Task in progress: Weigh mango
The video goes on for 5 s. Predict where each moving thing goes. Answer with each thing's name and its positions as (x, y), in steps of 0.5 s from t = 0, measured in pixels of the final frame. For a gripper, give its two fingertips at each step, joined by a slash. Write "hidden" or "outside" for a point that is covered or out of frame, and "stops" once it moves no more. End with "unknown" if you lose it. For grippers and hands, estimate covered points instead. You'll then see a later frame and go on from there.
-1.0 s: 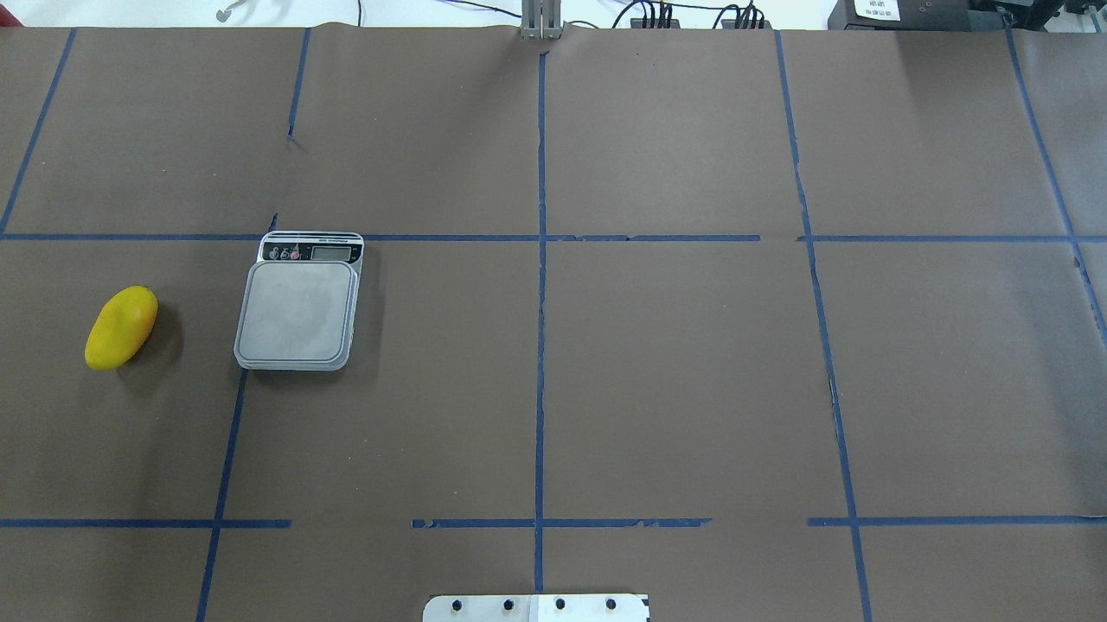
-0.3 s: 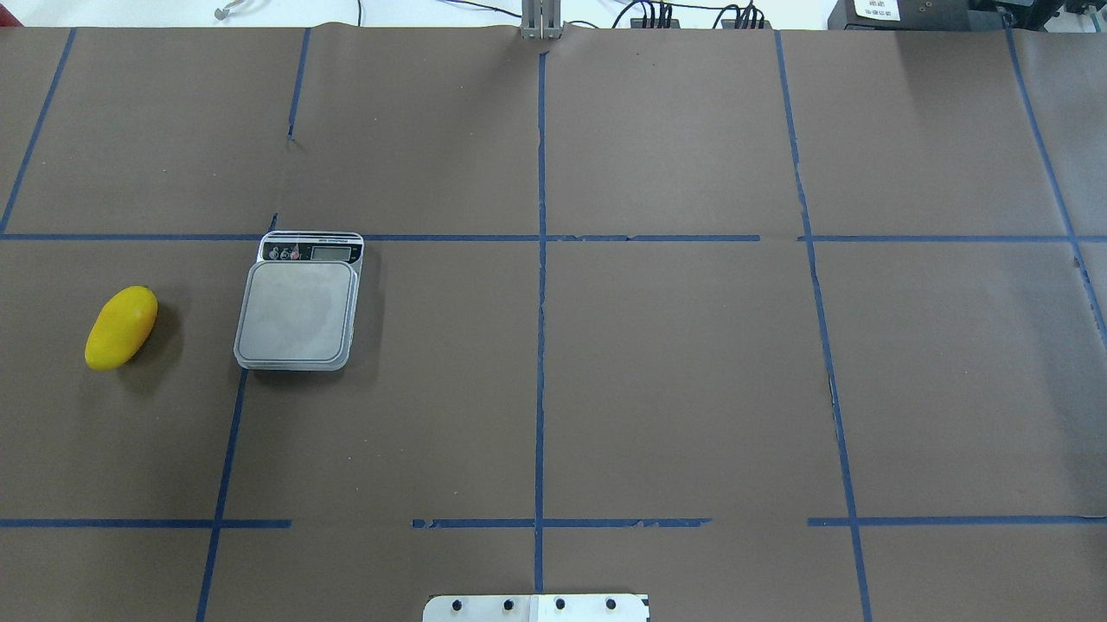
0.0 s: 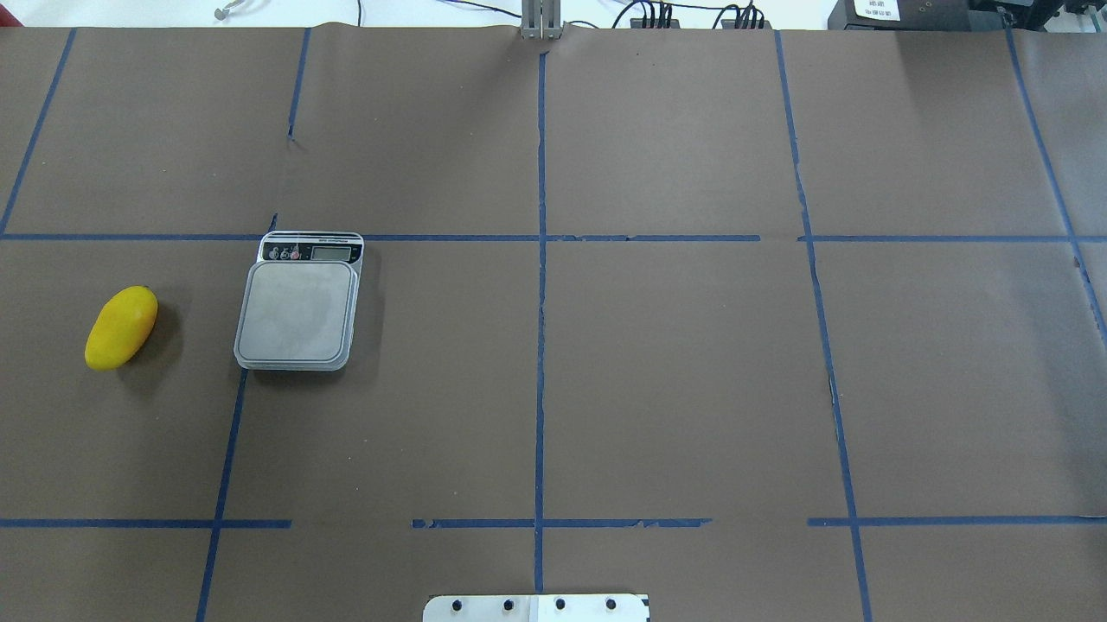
yellow mango: (121, 327) (121, 327) (121, 327) (106, 310) (72, 271) (37, 233) (24, 171) (153, 208) (261, 247) (281, 270) (284, 277)
robot's left gripper: outside outside/(1, 240) (48, 289)/(111, 300) (94, 320)/(153, 329) (111, 318)/(155, 326) (64, 279)/(107, 288) outside/(33, 158) (181, 220)/(233, 218) (246, 240)/(292, 239) (270, 268)/(311, 267) (261, 275)/(306, 275)

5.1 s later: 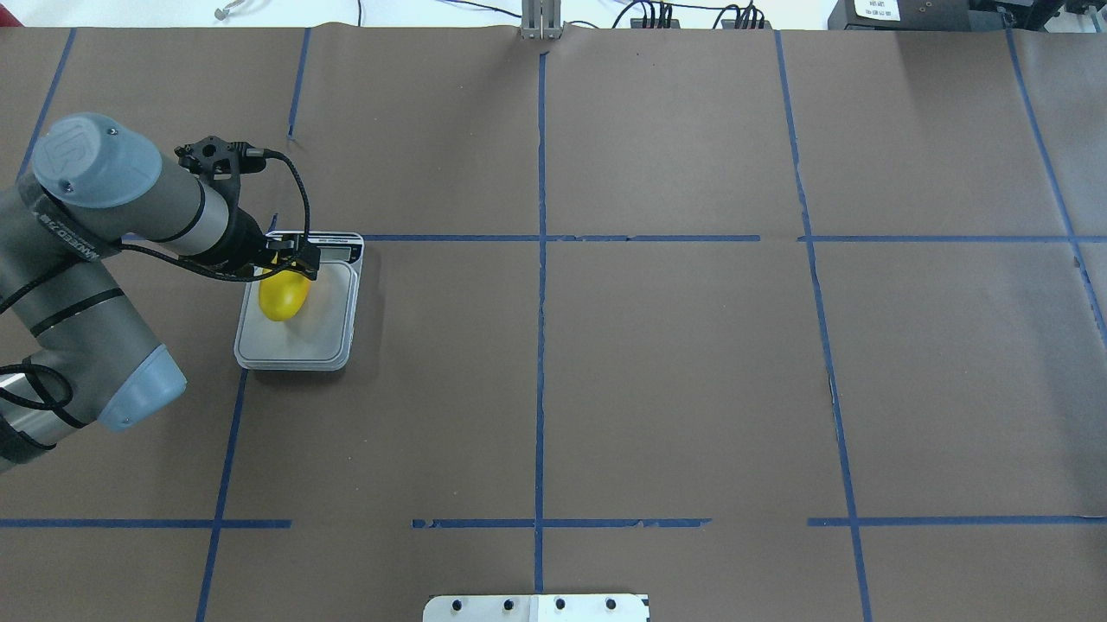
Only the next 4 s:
robot's left gripper: (256, 273)/(311, 272) (228, 254)/(293, 257) (58, 157)/(134, 168) outside outside outside outside stops

